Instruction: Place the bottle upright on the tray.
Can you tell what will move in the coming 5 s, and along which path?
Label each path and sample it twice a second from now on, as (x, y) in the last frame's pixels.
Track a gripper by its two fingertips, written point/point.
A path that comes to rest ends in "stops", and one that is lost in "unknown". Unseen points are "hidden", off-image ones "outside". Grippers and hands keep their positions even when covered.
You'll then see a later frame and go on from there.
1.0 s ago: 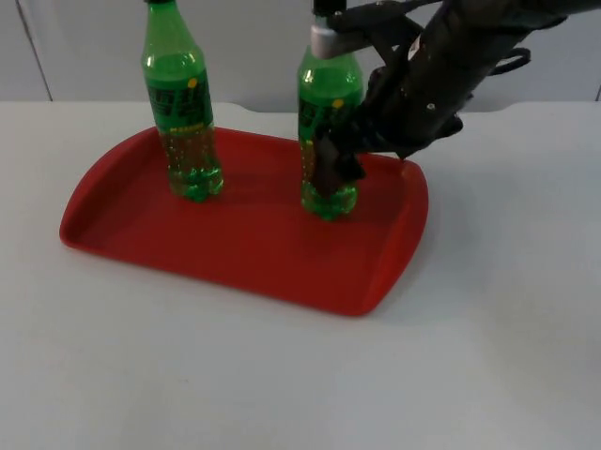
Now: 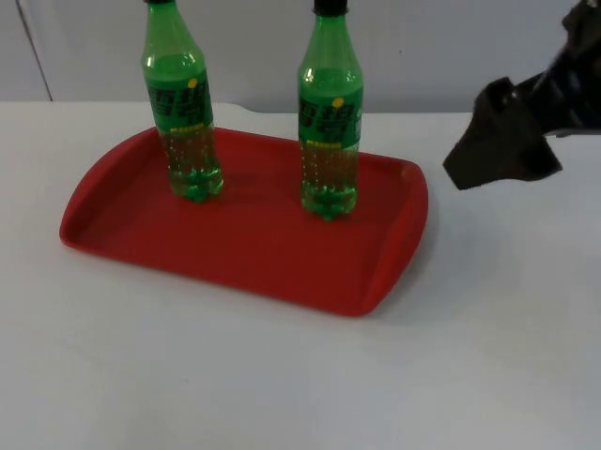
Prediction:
robot's right gripper: (468, 166)/(543, 129) outside outside outside outside outside outside outside outside outside outside

